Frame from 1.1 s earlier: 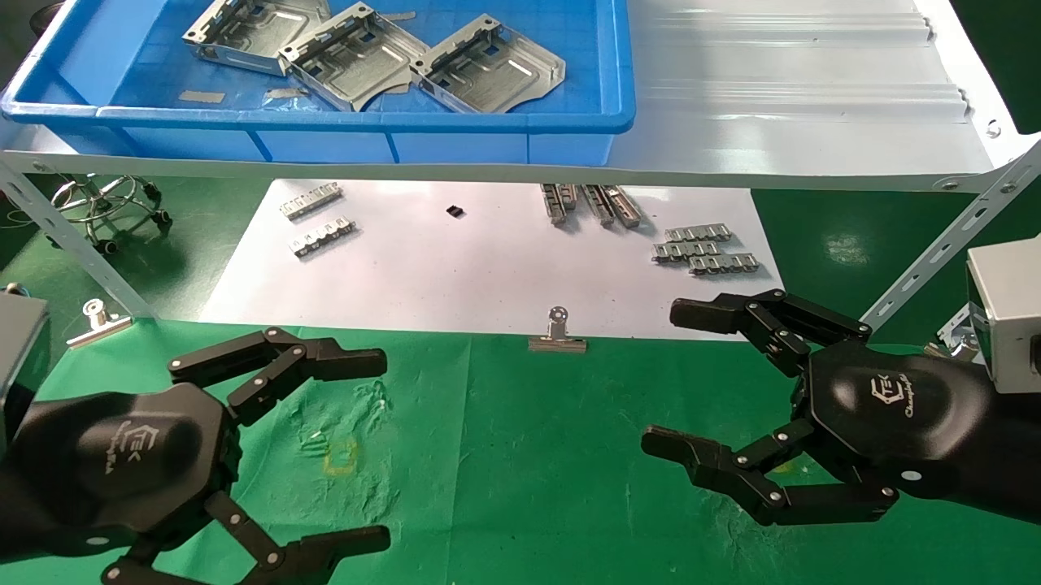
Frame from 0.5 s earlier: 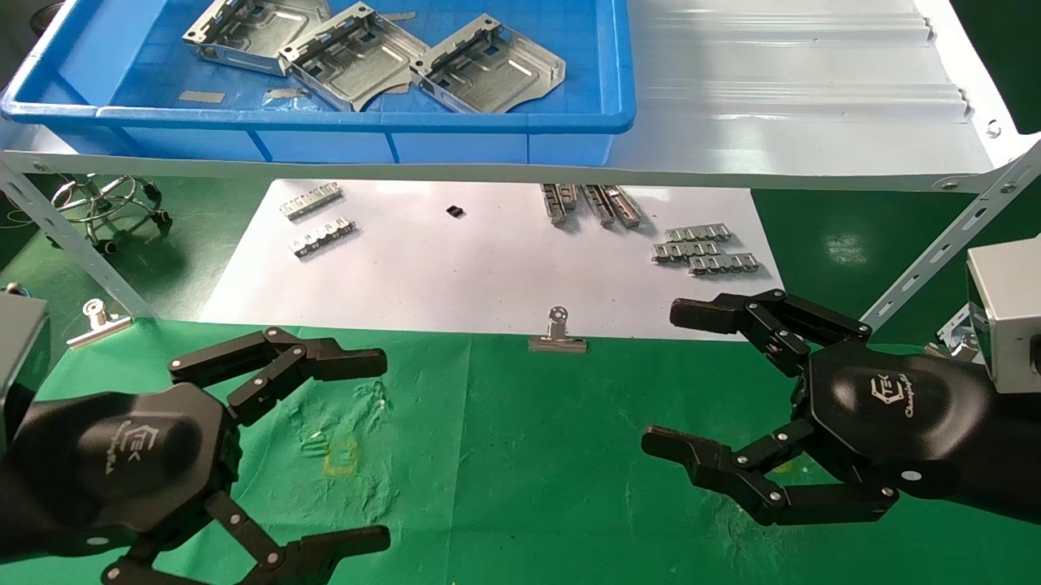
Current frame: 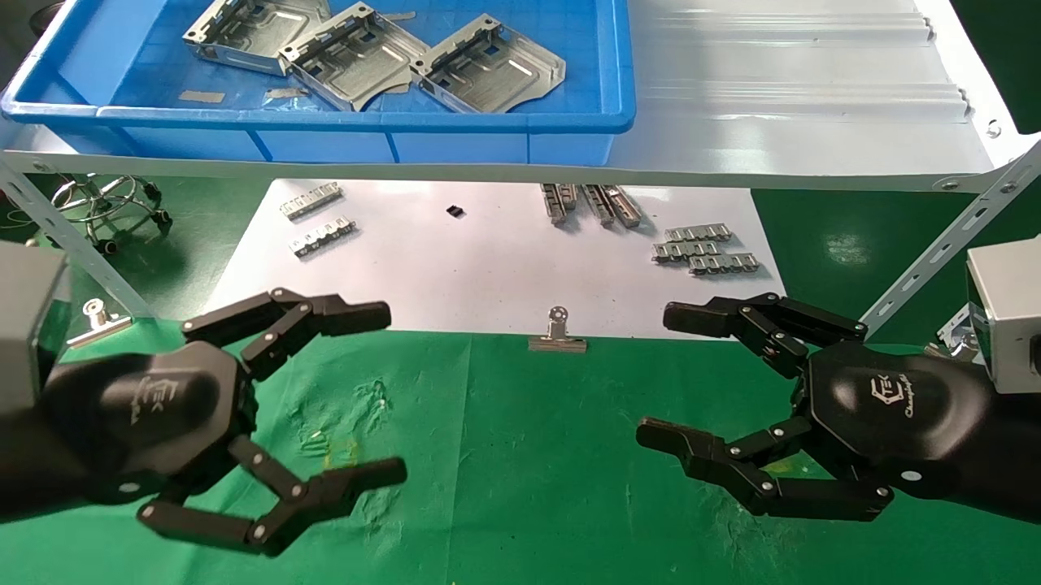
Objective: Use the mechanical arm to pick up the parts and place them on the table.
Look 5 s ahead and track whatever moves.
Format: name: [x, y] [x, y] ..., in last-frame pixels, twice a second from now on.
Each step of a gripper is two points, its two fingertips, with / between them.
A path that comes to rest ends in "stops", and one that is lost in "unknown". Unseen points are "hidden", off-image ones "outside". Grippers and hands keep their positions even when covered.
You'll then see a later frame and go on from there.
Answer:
robot's left gripper: [370, 480]/[364, 351] [403, 333]/[375, 236] [426, 270]/[389, 186] [431, 263]/[394, 179] [447, 158]/[399, 86] [426, 67]/[375, 12] [373, 35]/outside [352, 34]/outside [352, 57]/[304, 19] [343, 53]/[315, 31] [333, 22]/[324, 14]
robot's right gripper: [603, 430]/[625, 316] [594, 409]/[611, 328] [589, 379]/[596, 349] [590, 373]/[594, 354] stops

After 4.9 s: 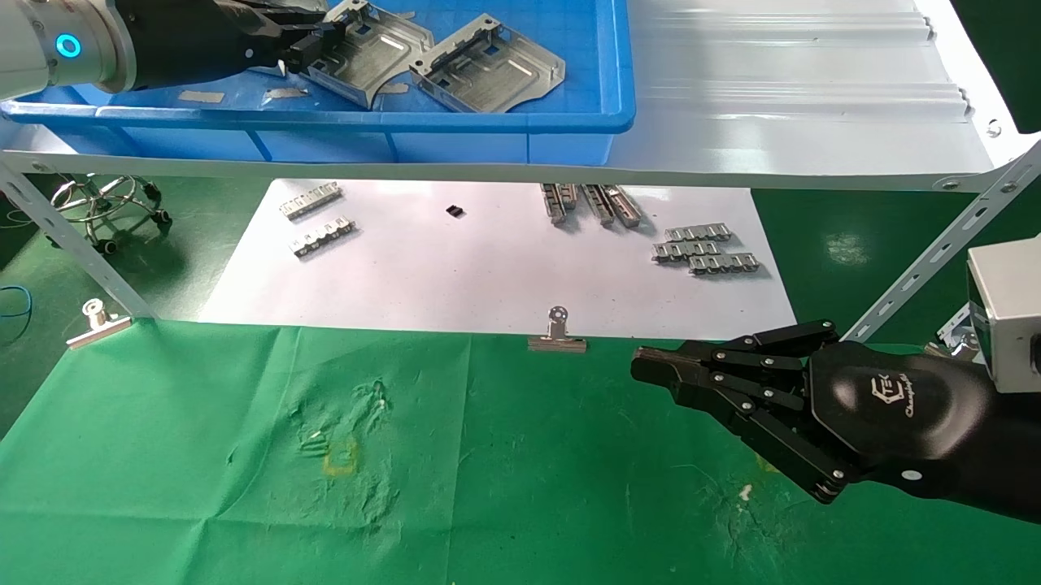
silver metal bracket: [361, 52] [366, 10] [395, 79] [367, 228] [339, 378] [318, 494] [323, 479] [329, 466] stops
robot's left gripper: [334, 33]/[323, 23] outside [372, 27]/[366, 15] [368, 185]/[367, 170] [342, 442]/[346, 428] [319, 457]/[322, 445] [322, 445]/[324, 435] [324, 438]/[326, 426] [340, 458]/[345, 424] [355, 501]/[365, 422] [368, 515]/[375, 408]
robot's right gripper: [591, 366]/[592, 360] [591, 366]/[592, 360] [591, 366]/[592, 360] [591, 366]/[592, 360] [591, 366]/[592, 360] [591, 366]/[592, 360] [591, 366]/[592, 360] [591, 366]/[592, 360] [591, 366]/[592, 360] [590, 369]/[593, 358] [590, 387]/[600, 342]

